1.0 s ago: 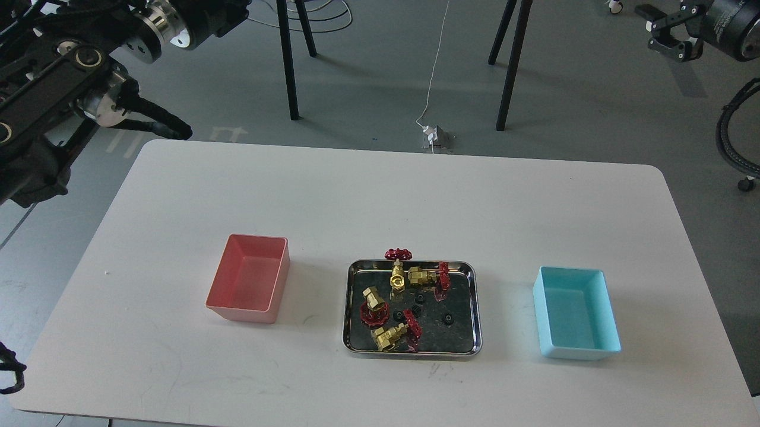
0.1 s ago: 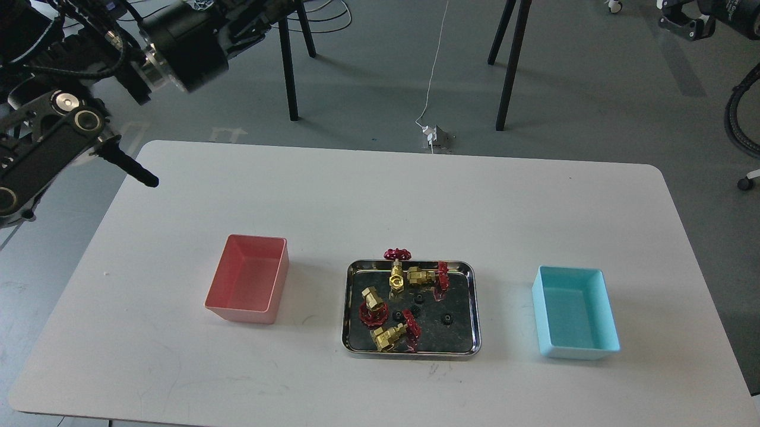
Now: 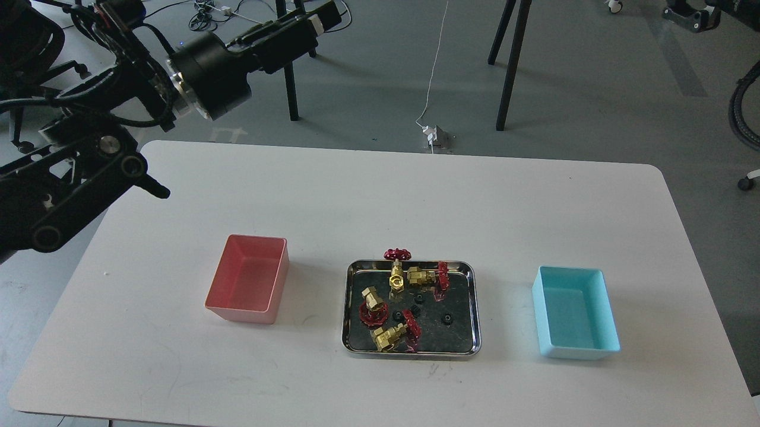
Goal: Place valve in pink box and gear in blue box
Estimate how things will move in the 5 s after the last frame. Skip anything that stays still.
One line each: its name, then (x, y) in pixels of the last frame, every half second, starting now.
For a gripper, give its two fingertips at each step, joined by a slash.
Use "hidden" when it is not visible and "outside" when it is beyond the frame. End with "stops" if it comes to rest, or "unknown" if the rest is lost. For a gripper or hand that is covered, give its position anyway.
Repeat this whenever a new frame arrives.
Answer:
brass valve with red handwheel: (374, 307) (374, 307) (374, 307) (374, 307) (373, 292) (288, 237) (255, 262) (257, 266) (260, 271) stops
robot's left gripper: (330, 20)/(301, 26) (370, 238)/(342, 199) (398, 302)/(370, 268) (390, 304)/(373, 285) (383, 283)/(378, 278) (288, 221)/(283, 218) (260, 249)/(248, 245) (264, 257)/(230, 245) (166, 70)/(152, 104) outside outside
robot's right gripper: outside outside outside outside outside outside outside outside outside/(568, 3) (465, 289)/(498, 264) (436, 334)/(455, 303)

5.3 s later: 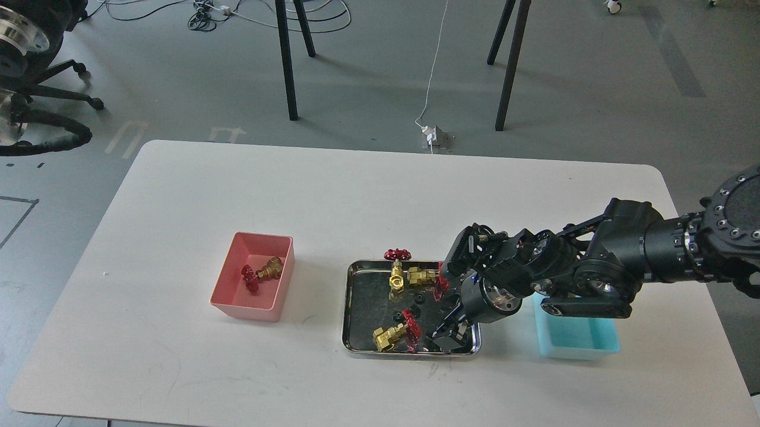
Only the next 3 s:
robot's right gripper: (431, 336)/(446, 306) (433, 335)/(443, 312) (446, 330)/(451, 316) (446, 316)/(447, 313) (539, 301)/(541, 298) (567, 316)/(593, 296) (519, 151)/(552, 162)

